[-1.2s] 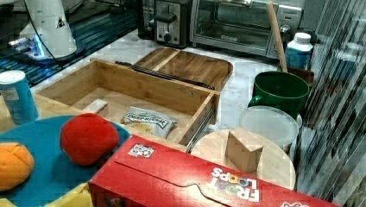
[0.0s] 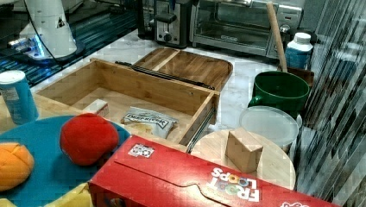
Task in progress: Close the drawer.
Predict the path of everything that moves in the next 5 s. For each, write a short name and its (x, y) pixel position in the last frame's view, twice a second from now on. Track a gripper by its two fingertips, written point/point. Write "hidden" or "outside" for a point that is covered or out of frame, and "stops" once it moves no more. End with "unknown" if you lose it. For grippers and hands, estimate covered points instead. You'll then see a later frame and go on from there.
wooden drawer with black handle: (132, 107) (132, 107) (132, 107) (132, 107) (132, 107) (132, 107) (128, 110) (120, 118) (106, 129) (86, 146) (76, 155)
robot gripper: (172, 11)/(174, 10) (178, 25)/(180, 24) (183, 38)/(185, 37) (186, 51)/(189, 50) (181, 62)/(183, 61) (175, 73)/(177, 72) (172, 80)/(174, 79) (163, 86)/(166, 85) (153, 96)/(156, 95) (139, 111)/(142, 109) (129, 121)/(133, 119)

